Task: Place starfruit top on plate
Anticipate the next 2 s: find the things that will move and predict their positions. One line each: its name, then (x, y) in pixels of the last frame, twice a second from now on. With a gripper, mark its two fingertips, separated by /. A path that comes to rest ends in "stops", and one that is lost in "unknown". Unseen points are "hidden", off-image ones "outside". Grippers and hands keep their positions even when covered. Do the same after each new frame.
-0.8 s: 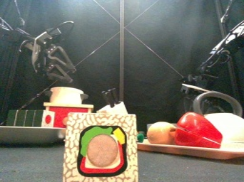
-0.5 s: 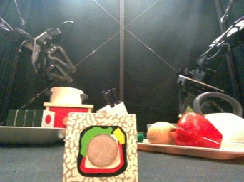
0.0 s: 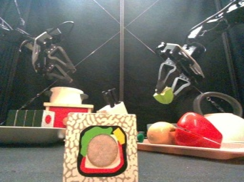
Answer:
green starfruit top: (164, 95) (157, 113) (153, 125) (151, 130) hidden
robot's right gripper: (163, 86)/(174, 95) (153, 101)/(165, 109) (146, 112)/(158, 117) (147, 116)/(162, 120) (145, 113)/(160, 117)

